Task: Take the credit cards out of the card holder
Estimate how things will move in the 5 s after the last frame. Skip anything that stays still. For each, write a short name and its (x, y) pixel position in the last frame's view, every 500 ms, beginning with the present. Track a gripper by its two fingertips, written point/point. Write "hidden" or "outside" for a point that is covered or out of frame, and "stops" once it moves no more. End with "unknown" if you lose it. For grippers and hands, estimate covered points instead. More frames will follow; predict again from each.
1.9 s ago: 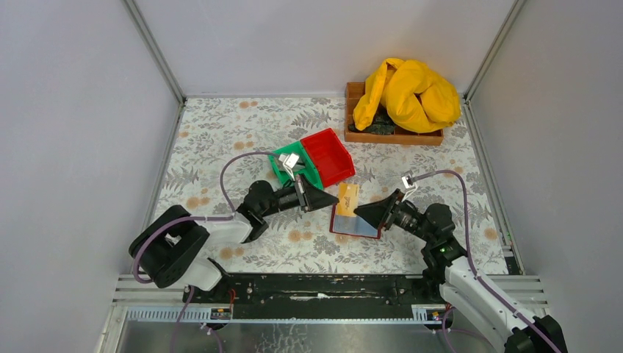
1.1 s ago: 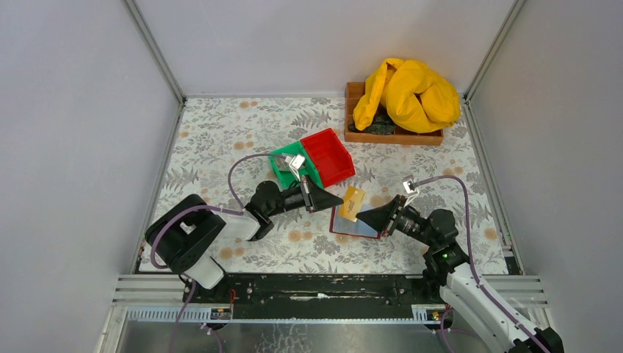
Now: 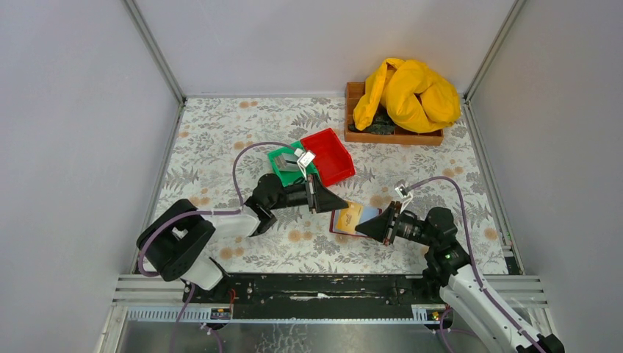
gold credit card: (349, 217) (348, 220) (348, 210) (350, 206) (352, 204) (354, 200) (355, 199) (354, 200) (353, 202) (352, 208) (350, 214)
robot's left gripper: (348, 204)/(349, 204) (349, 206)/(349, 206) (343, 196)/(343, 196) (345, 192)/(345, 192) (347, 186)/(347, 186) (347, 184)/(347, 184) (347, 182)/(347, 182) (346, 185)/(346, 185) (346, 187)/(346, 187) (355, 198)/(354, 199) (345, 204)/(345, 205)
robot's right gripper: (357, 228)/(357, 228) (355, 232)/(355, 232) (356, 229)/(359, 221) (354, 224)/(356, 217) (356, 224)/(357, 217) (356, 227)/(358, 219) (357, 228)/(359, 219) (357, 222)/(359, 213) (358, 216)/(358, 216) (358, 221)/(358, 221) (357, 226)/(357, 226)

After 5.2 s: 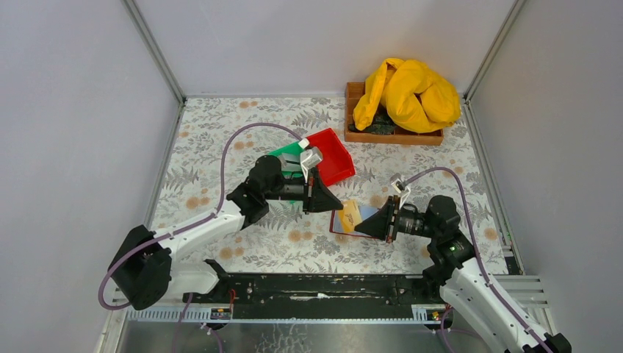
gold credit card: (349, 216) (330, 185) (307, 162) (290, 158) (291, 161) (293, 161) hidden hidden hidden hidden hidden
robot's left gripper: (344, 208)/(344, 208) (335, 188)/(335, 188) (294, 152)/(294, 152) (283, 155)/(283, 155) (288, 159)/(288, 159) (284, 160)/(290, 155) (302, 149)/(303, 148) (298, 160)/(298, 160) (304, 166)/(304, 166) (301, 168)/(301, 168) (298, 168)/(298, 168)
robot's right gripper: (356, 228)/(356, 228) (361, 217)/(369, 206) (363, 216)/(376, 211) stops

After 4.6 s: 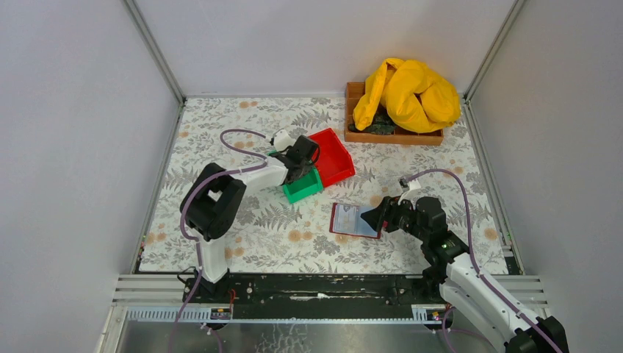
robot's left gripper: (301, 166)/(301, 166) (297, 167)/(297, 167) (299, 165)/(299, 165) (310, 165)/(310, 165) (302, 164)/(302, 164) (299, 174)/(299, 174) (292, 172)/(292, 172) (291, 163)/(296, 161) (275, 169)/(299, 160) (268, 181)/(290, 173) (268, 181)/(291, 172)
robot's right gripper: (362, 214)/(374, 209) (362, 215)/(374, 210) (362, 215)/(373, 211) (362, 215)/(374, 211) (362, 214)/(375, 210) (362, 214)/(375, 210) (362, 214)/(375, 210) (362, 216)/(376, 212) (342, 212)/(359, 206) (334, 210)/(351, 205) (334, 211)/(348, 208)

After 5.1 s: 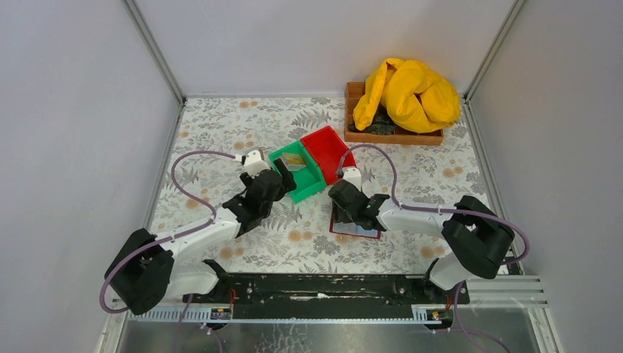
robot's left gripper: (268, 182)/(291, 173) (268, 183)/(291, 174) (268, 183)/(291, 175) (268, 183)/(291, 175) (269, 184)/(292, 176) (294, 187)/(312, 183) (298, 188)/(317, 185) (302, 182)/(316, 180) (326, 187)/(327, 187) (323, 184)/(324, 184) (313, 181)/(314, 180)
robot's right gripper: (335, 212)/(348, 209) (336, 213)/(348, 210) (338, 211)/(348, 209) (344, 209)/(344, 209) (351, 213)/(351, 213) (351, 213)/(351, 213) (340, 222)/(353, 217) (344, 214)/(345, 214) (357, 215)/(358, 215) stops

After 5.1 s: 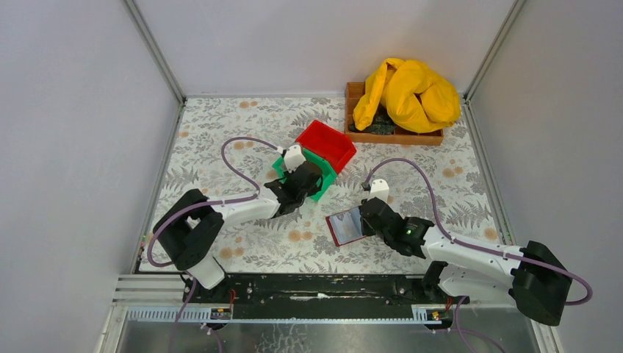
robot's left gripper: (311, 181)/(312, 180) (297, 181)/(298, 181) (295, 176)/(307, 172) (320, 223)/(320, 223) (331, 233)/(331, 233) (337, 233)/(337, 233) (337, 234)/(337, 234) (338, 234)/(338, 234) (342, 232)/(342, 232) (341, 231)/(341, 231) (335, 231)/(335, 231)
robot's right gripper: (361, 217)/(361, 217) (361, 219)/(362, 219) (350, 225)/(360, 221) (351, 224)/(351, 224) (356, 224)/(356, 224) (358, 225)/(358, 225) (358, 226)/(358, 226) (358, 226)/(358, 226) stops

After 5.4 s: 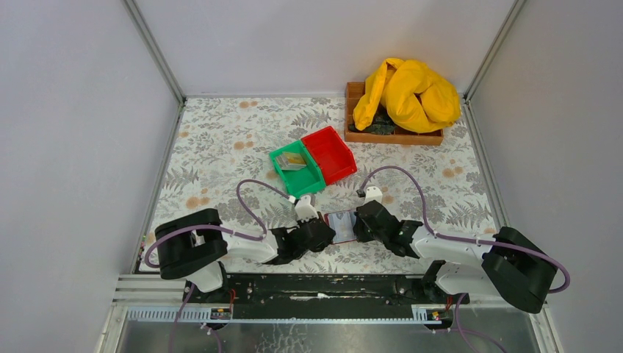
robot's left gripper: (333, 232)/(333, 232) (334, 232)/(334, 232) (336, 232)/(336, 232) (338, 230)/(338, 230) (338, 231)/(338, 231) (338, 231)/(338, 231) (338, 231)/(338, 231) (354, 223)/(354, 223) (356, 224)/(356, 224) (339, 227)/(341, 227) (336, 226)/(336, 226)

